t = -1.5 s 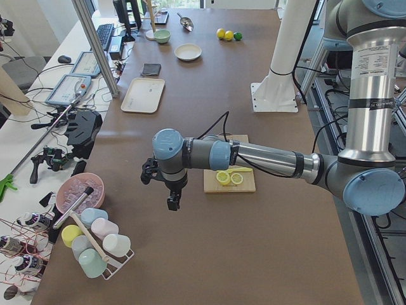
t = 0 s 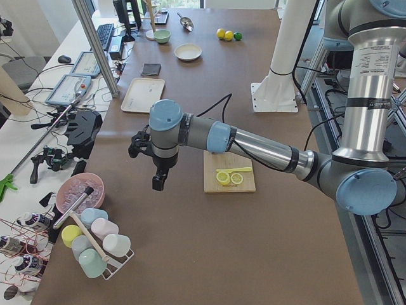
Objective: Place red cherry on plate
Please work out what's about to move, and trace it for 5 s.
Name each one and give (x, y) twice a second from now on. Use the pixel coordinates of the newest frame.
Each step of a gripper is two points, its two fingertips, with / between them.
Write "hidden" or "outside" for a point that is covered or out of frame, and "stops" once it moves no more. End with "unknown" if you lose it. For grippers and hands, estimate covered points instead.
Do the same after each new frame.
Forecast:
cream round plate: (188, 52) (188, 52) (188, 52) (188, 52) (187, 53) (186, 56) (185, 65) (188, 80) (197, 95) (198, 98) (198, 99)
robot's left gripper: (162, 189)/(171, 169) (153, 183)/(163, 162) (154, 182)/(163, 161) (155, 183)/(164, 162) (156, 183)/(164, 162) (156, 183)/(164, 163) (155, 183)/(164, 162) (155, 183)/(164, 162) (155, 183)/(164, 162) (156, 179)/(164, 158) (169, 149)/(174, 130)
robot's right gripper: outside (196, 7)/(194, 2) (195, 29)/(194, 24) (196, 45)/(196, 40) (193, 48)/(194, 46) (191, 48)/(191, 48) (187, 54)/(187, 54) (194, 76)/(194, 76) (202, 88)/(202, 88) (197, 85)/(199, 82) (184, 59)/(187, 54)

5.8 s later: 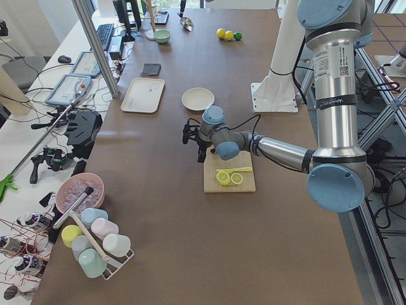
pair of dark red cherries: (216, 151) (216, 151) (216, 150) (215, 145) (214, 140) (211, 131) (197, 102) stops
robot's left gripper: (199, 161)/(200, 145) (209, 161)/(210, 147) (210, 156)/(211, 148) (211, 154)/(211, 149) (211, 150)/(211, 149) (205, 130)/(205, 128) (194, 103)/(194, 101) (193, 99)/(192, 92) (190, 102)/(190, 89) (179, 115)/(181, 103) (171, 167)/(177, 151)
robot's right gripper: (180, 18)/(181, 13) (183, 7)/(183, 3) (184, 6)/(184, 2) (184, 6)/(184, 2) (184, 6)/(184, 2) (187, 7)/(187, 2) (192, 7)/(192, 1) (199, 5)/outside (204, 7)/(204, 1) (206, 8)/(206, 2) (207, 7)/(206, 1)

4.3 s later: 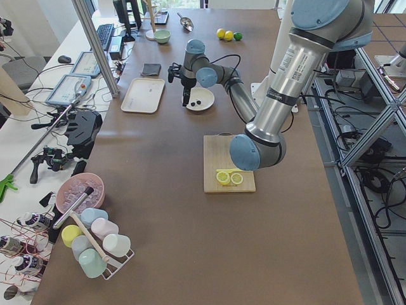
robot's left gripper: (184, 107)/(185, 95) (172, 147)/(177, 133) (171, 204)/(178, 182) (188, 233)/(192, 208) (193, 238)/(196, 212) (190, 239)/(194, 214) (190, 238)/(194, 213) stops

